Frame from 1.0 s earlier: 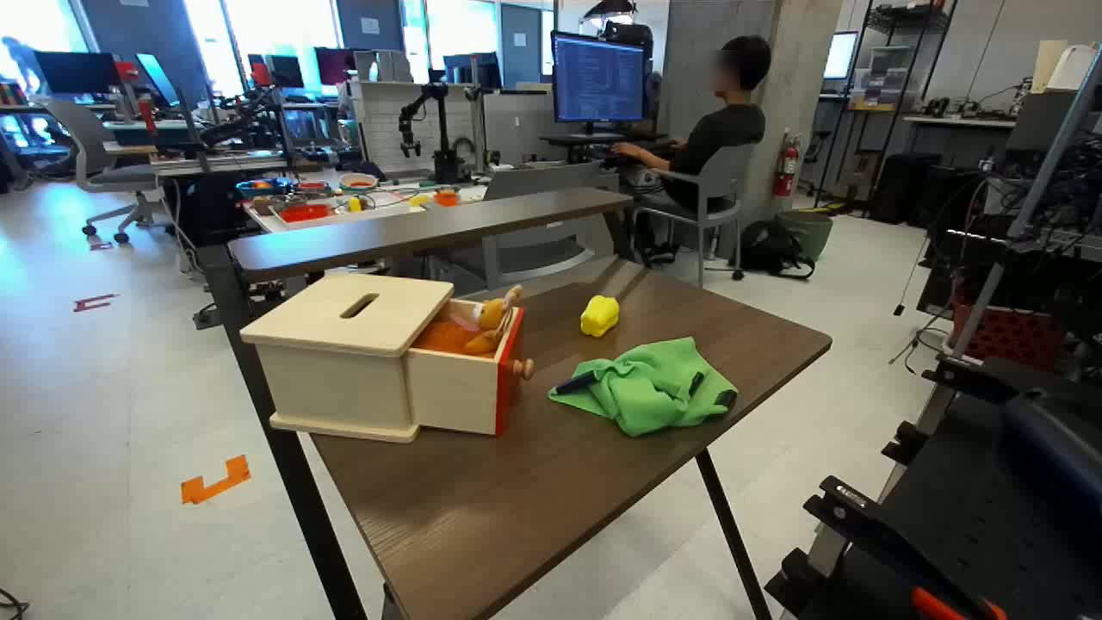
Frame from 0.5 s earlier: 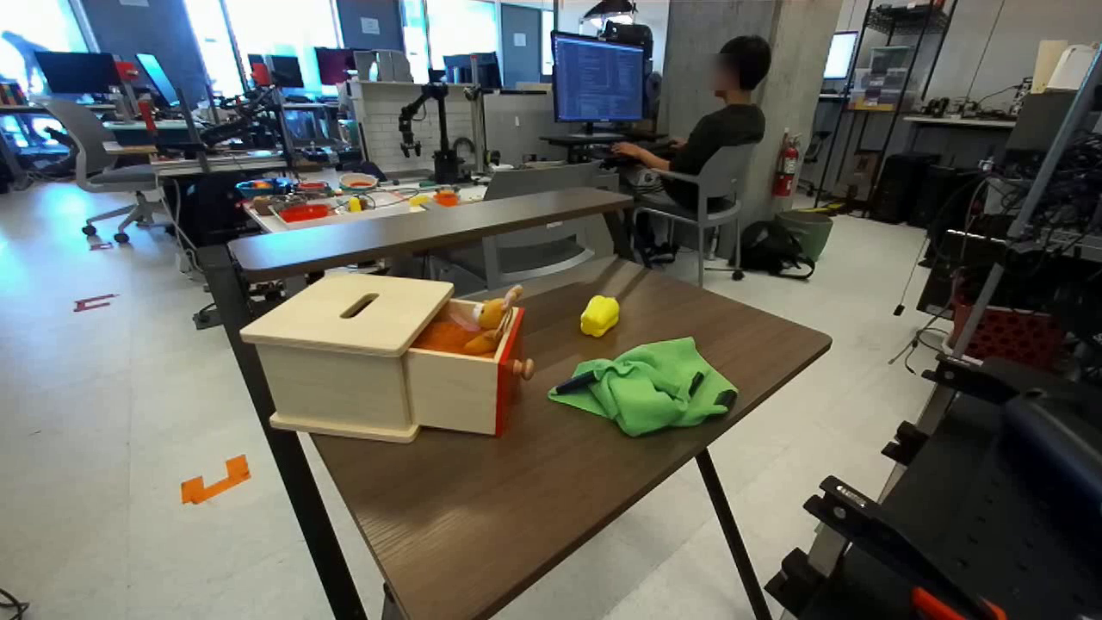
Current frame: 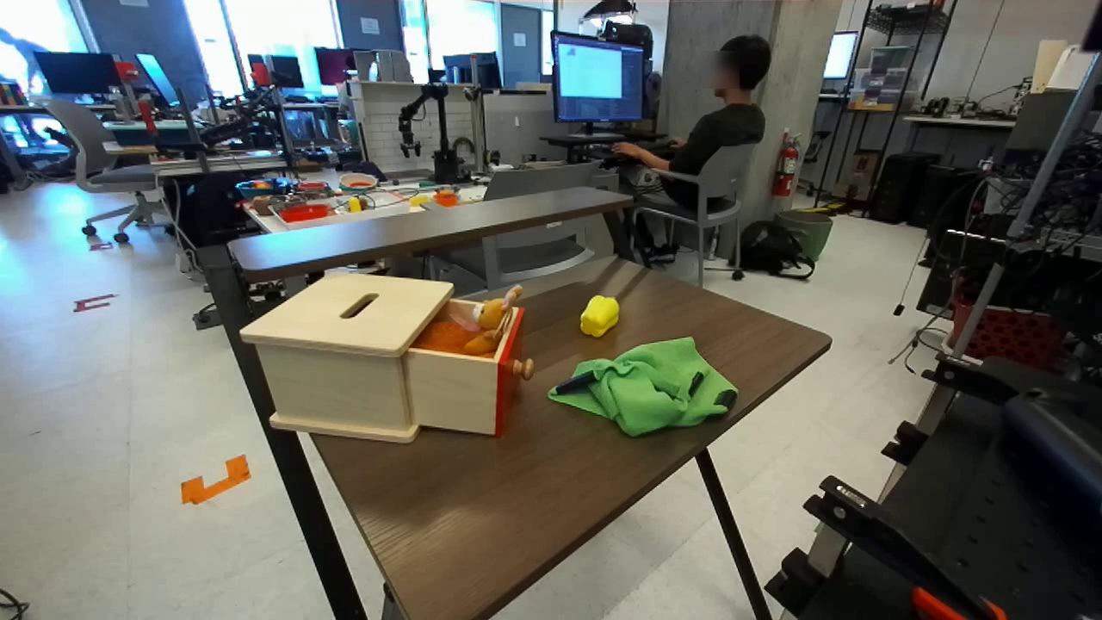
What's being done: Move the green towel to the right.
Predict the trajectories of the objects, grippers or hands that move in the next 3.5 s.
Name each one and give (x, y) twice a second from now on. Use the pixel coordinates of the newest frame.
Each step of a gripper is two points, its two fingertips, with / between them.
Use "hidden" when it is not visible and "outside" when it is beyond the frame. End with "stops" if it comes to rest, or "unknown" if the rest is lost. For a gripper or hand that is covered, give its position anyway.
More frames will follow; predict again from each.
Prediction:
green towel: (647, 384) (647, 384) (647, 384) (649, 384) (666, 378) (689, 368) (732, 341) (747, 332)
gripper: outside (884, 186)/(829, 214) (745, 286)/(691, 316) (678, 350)/(624, 381) (680, 371)/(628, 400) (710, 368)/(659, 391) (758, 339)/(706, 354) (769, 335)/(716, 347)

